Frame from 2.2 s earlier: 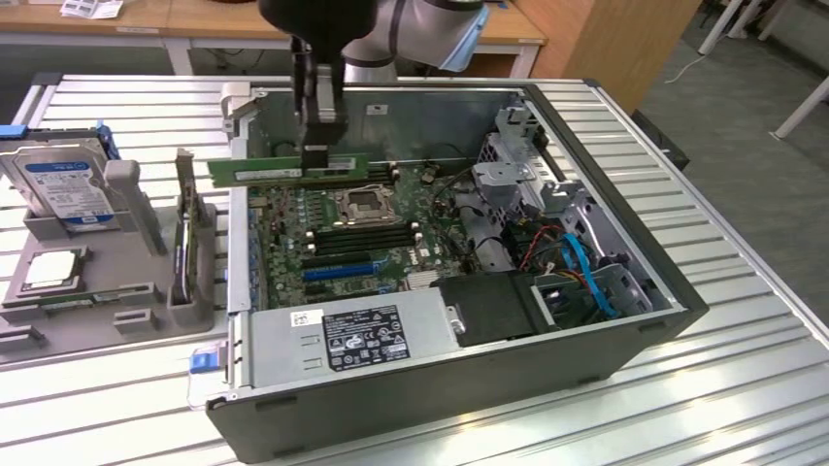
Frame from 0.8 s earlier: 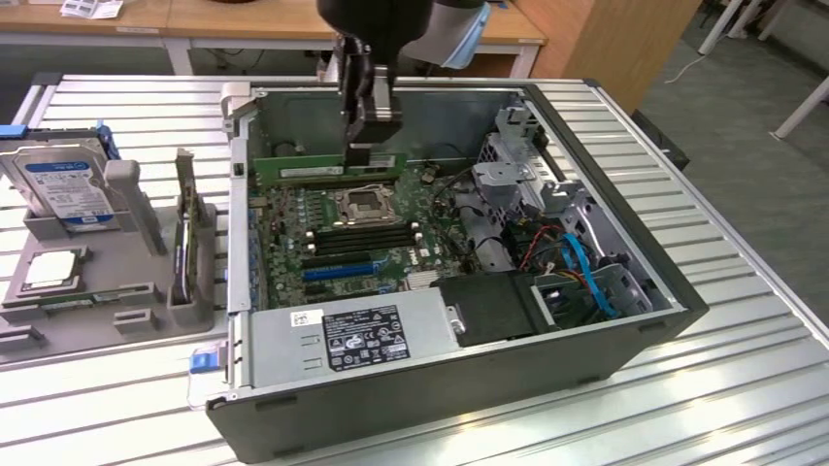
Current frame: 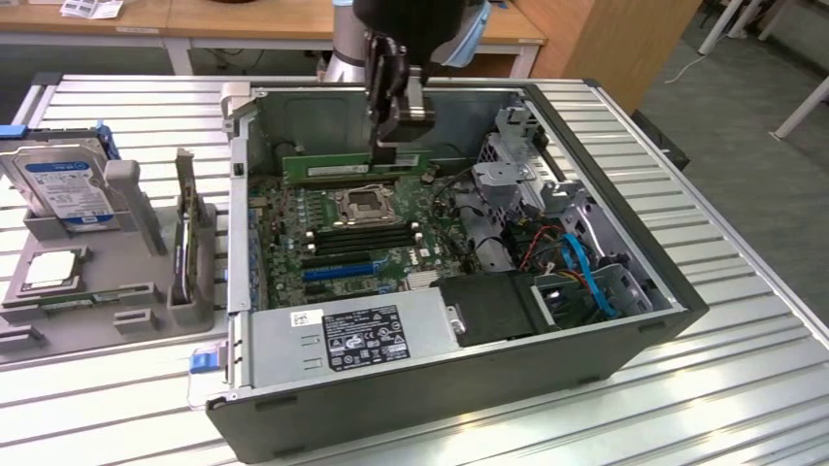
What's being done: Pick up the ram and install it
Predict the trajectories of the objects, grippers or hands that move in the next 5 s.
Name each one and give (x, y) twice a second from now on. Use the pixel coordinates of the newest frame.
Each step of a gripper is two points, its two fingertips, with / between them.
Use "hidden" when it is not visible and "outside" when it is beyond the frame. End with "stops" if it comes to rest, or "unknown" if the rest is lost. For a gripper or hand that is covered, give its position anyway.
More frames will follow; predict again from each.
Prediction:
green RAM stick: (356, 167) (368, 166) (380, 164) (379, 161) (378, 158) (377, 155) (376, 152) (374, 147) (372, 142) (370, 136) (369, 132)
black robot gripper: (383, 164)/(382, 157) (395, 164)/(394, 156) (407, 163)/(405, 155) (405, 160)/(404, 152) (404, 156)/(402, 149) (402, 153)/(401, 145) (401, 150)/(399, 142) (398, 144)/(397, 137) (396, 139)/(394, 131) (393, 134)/(392, 126) (391, 130)/(390, 122)

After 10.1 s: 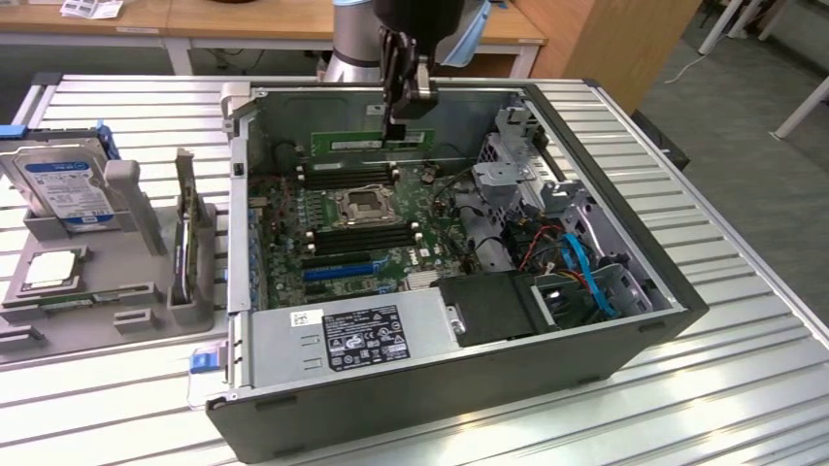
green RAM stick: (373, 142) (372, 148) (371, 152) (370, 157) stops
black robot gripper: (395, 140)/(394, 132) (394, 145)/(392, 137) (393, 150)/(392, 142) (392, 155)/(391, 147) stops

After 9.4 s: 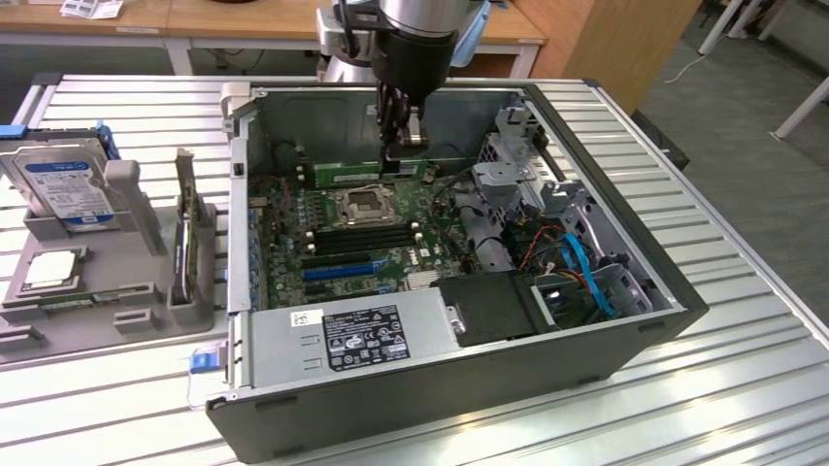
green RAM stick: (370, 175) (370, 178) (370, 181) (370, 183) (370, 185) (369, 187) (370, 189) (370, 190) stops
black robot gripper: (391, 172)/(390, 164) (390, 175)/(389, 168) (390, 178)/(389, 170) (390, 180)/(389, 173) (390, 183)/(389, 175) (389, 185)/(388, 177) (389, 187)/(388, 179) (390, 188)/(389, 180) (389, 190)/(388, 182) stops

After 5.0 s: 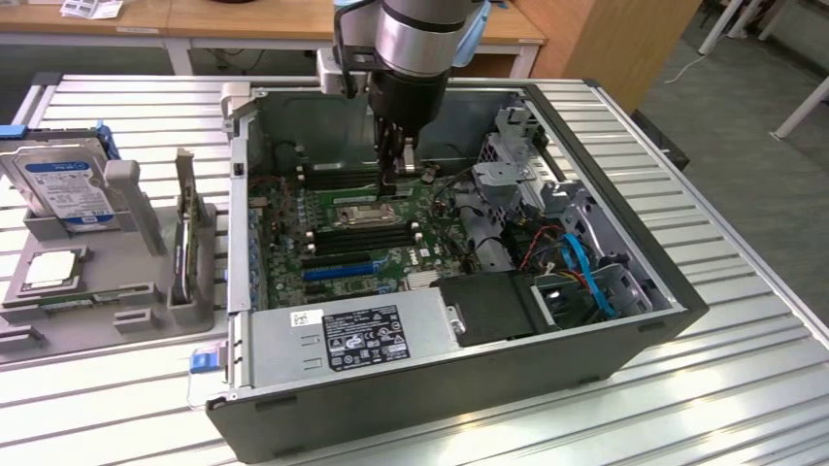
green RAM stick: (369, 197) (369, 198) (370, 199) (370, 201) (370, 202) (370, 204) (370, 206) (370, 209) (369, 211) stops
black robot gripper: (387, 194)/(386, 186) (387, 195)/(386, 187) (388, 197)/(387, 189) (389, 198)/(387, 191) (389, 200)/(387, 192) (389, 201)/(387, 194) (389, 203)/(387, 196) (388, 206)/(387, 198) (387, 209)/(386, 201) stops

